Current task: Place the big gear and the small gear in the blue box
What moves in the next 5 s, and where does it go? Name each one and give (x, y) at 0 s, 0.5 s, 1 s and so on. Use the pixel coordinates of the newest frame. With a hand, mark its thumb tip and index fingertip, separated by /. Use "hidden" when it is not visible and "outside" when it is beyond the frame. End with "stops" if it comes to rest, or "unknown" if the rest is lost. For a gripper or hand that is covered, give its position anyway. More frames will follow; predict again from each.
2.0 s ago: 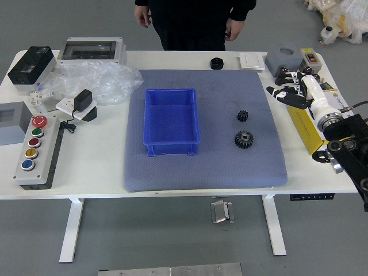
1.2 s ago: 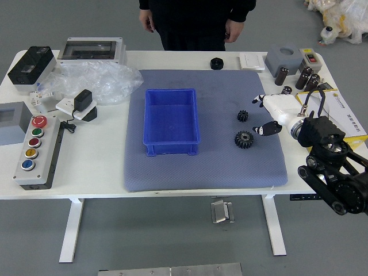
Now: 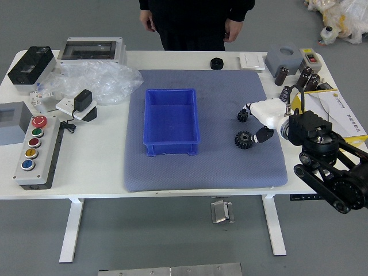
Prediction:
big black gear: (244, 140) (244, 140) (244, 140) (244, 140) (244, 140) (243, 140) (242, 137) (242, 129) (236, 108) (208, 100) (172, 104)
white five-fingered robot hand: (250, 138)/(243, 111) (246, 142)/(240, 115) (246, 147)/(237, 121) (247, 148)/(239, 123) (246, 150)/(240, 127) (244, 150)/(241, 131) (243, 146)/(240, 127) (242, 138)/(240, 119) (237, 118)/(234, 98) (209, 110)/(206, 88) (174, 115)/(170, 93)

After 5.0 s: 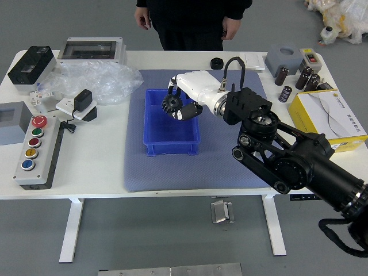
big black gear: (172, 104) (159, 136) (151, 144) (151, 144) (151, 144) (152, 144) (154, 144) stops
blue plastic box: (171, 121) (172, 121) (164, 125) (164, 125) (164, 125) (165, 125) (166, 125) stops
white five-fingered robot hand: (174, 115)/(170, 93) (164, 121)/(164, 94) (185, 112)/(186, 70) (227, 110)/(231, 88) (232, 113)/(236, 95) (235, 115)/(238, 99) (237, 117)/(239, 103) (239, 119)/(240, 106) (240, 121)/(240, 109) stops
human hand on the left: (149, 27)/(147, 30) (149, 28)/(147, 30) (148, 28)/(145, 31) (151, 30)/(148, 33) (162, 30)/(159, 33) (160, 41)/(158, 47) (155, 56)/(152, 64) (150, 71)/(147, 80) (145, 72)/(146, 81) (150, 23)/(158, 26) (168, 11)/(171, 14)
human hand on the right: (224, 35)/(225, 40) (223, 35)/(224, 40) (223, 36)/(224, 40) (229, 33)/(231, 37) (248, 40)/(246, 45) (249, 40)/(247, 44) (246, 38)/(244, 42) (242, 36)/(241, 40) (244, 37)/(242, 41) (260, 46)/(257, 50) (265, 47)/(263, 51)

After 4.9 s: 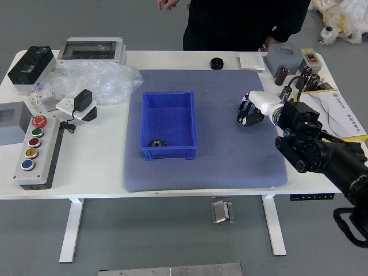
human hand on the left: (166, 7)/(171, 10) (173, 26)/(170, 31) (174, 34)/(168, 39) (173, 35)/(167, 40) (173, 35)/(168, 41) (174, 35)/(168, 40) (174, 33)/(170, 39) (180, 31)/(179, 36) (179, 16)/(176, 22) outside (184, 4)/(179, 9)
human hand on the right: (265, 47)/(263, 51) (266, 47)/(263, 51) (266, 47)/(263, 51) (266, 48)/(263, 51) (266, 48)/(263, 51) (266, 47)/(263, 50) (267, 46)/(264, 50) (268, 46)/(265, 49) (259, 39)/(257, 44) (247, 33)/(247, 38) (250, 28)/(250, 32)

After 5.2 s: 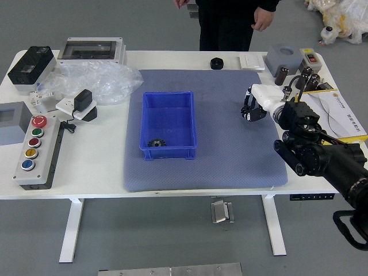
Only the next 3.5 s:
small black gear: (246, 112) (245, 89) (209, 79) (169, 96) (164, 107) (161, 112) (156, 114) (160, 111)
white five-fingered robot hand: (245, 117)/(245, 106) (245, 95)/(244, 82) (210, 88)/(208, 72) (172, 105)/(168, 88) (166, 116)/(162, 99) (165, 120)/(161, 104) (163, 115)/(163, 97) (192, 99)/(193, 80)
human hand on the left: (184, 4)/(179, 9) (190, 5)/(187, 9) (201, 17)/(198, 21) (190, 19)/(188, 26) (163, 24)/(162, 31) (165, 24)/(165, 30) (171, 19)/(174, 25) (161, 37)/(159, 43)
human hand on the right: (255, 25)/(255, 29) (270, 34)/(269, 39) (282, 44)/(283, 48) outside (259, 45)/(256, 50) (260, 43)/(258, 48) (270, 44)/(268, 48) (265, 44)/(262, 48)

